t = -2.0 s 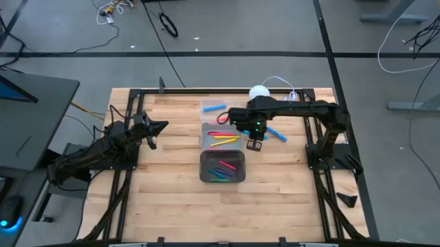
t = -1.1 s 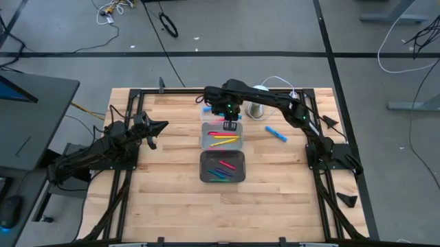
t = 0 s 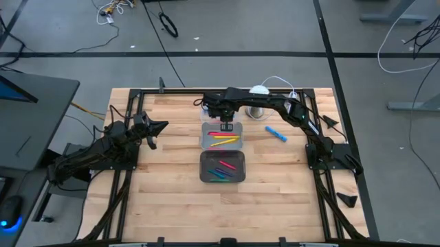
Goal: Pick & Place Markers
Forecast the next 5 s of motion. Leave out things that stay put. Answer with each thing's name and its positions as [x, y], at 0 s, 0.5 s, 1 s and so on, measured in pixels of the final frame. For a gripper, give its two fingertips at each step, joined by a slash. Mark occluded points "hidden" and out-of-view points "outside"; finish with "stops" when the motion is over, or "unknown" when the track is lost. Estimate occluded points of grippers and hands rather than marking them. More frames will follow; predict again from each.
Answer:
robot's right gripper: [226, 117]/[226, 115] [227, 118]/[227, 115] [227, 121]/[227, 113] [225, 114]/[226, 106] [225, 122]/[230, 116] [226, 123]/[231, 117] [244, 128]/[249, 121] [265, 132]/[271, 126] [279, 134]/[285, 129] [279, 137]/[284, 131] [278, 139]/[283, 134]

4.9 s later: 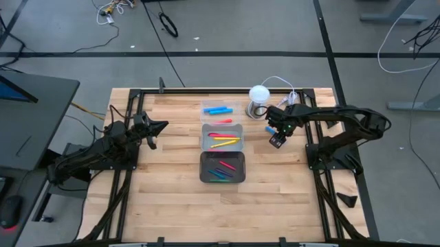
blue marker: [276, 134] [277, 133] [278, 132] [278, 132] [276, 132] [256, 124] [241, 120] [228, 117] hidden hidden hidden
robot's right gripper: [278, 139]/[283, 134] [277, 142]/[280, 138] [279, 140]/[280, 138] [284, 138]/[285, 136] [287, 140]/[288, 138] [264, 129]/[265, 128] [241, 123]/[241, 122] [233, 123]/[234, 121] [228, 115]/[228, 113] stops

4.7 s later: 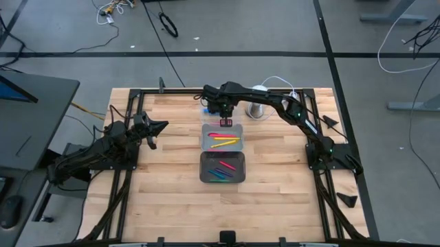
robot's right gripper: [225, 114]/[225, 112] [226, 116]/[227, 112] [224, 116]/[225, 107] [219, 125]/[223, 117] [215, 130]/[219, 123] [224, 125]/[225, 124] [247, 118]/[248, 118] [264, 115]/[264, 115] [272, 118]/[272, 118] [277, 116]/[278, 115] [281, 112]/[281, 111]

